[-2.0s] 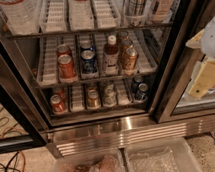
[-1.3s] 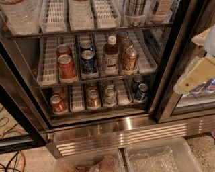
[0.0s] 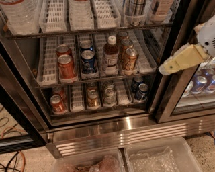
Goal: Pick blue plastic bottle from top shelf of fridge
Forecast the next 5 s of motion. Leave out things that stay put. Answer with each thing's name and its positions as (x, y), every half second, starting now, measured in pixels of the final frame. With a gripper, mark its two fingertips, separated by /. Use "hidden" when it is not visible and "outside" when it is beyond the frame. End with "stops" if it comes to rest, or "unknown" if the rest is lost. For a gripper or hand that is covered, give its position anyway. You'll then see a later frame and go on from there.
robot gripper with yellow fingers: (161, 70)/(196, 29) (148, 63)/(185, 31) (136, 56)/(175, 34) (127, 51)/(168, 37) (127, 51)/(168, 40) (138, 50)/(183, 40) (154, 45)/(202, 37) (164, 41)/(214, 35) (160, 41)/(212, 35) (156, 41)/(210, 37) (155, 44)/(211, 41)

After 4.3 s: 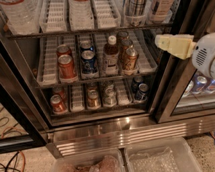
robot gripper with yellow fingers: (156, 40)/(209, 36) (155, 43)/(211, 40) (154, 46)/(212, 44) (149, 51)/(210, 54) (146, 54)/(208, 60) (147, 51)/(210, 55) (148, 47)/(214, 42) (134, 40)/(196, 32) (128, 39)/(189, 29) (126, 37)/(187, 28) (126, 34)/(185, 25)

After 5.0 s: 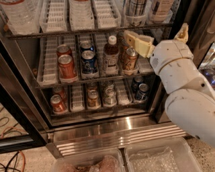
robot gripper with yellow fingers: (126, 34)/(185, 25) (133, 26)/(178, 20) (138, 21)/(177, 16) (141, 19)/(177, 14) (144, 17)/(176, 12) (147, 12)/(177, 8) (148, 4)/(179, 1) (151, 3)/(176, 0) (151, 3)/(175, 0) stops

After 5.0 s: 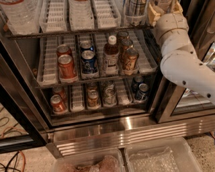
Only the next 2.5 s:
blue-labelled plastic tea bottle: (162, 5) (164, 2) (164, 4) (163, 9) (163, 16) (163, 18)
robot gripper with yellow fingers: (150, 2)/(174, 0) (152, 0)/(177, 0) (150, 4)/(176, 2) (147, 13)/(174, 7) (143, 27)/(172, 18) (142, 28)/(172, 20)

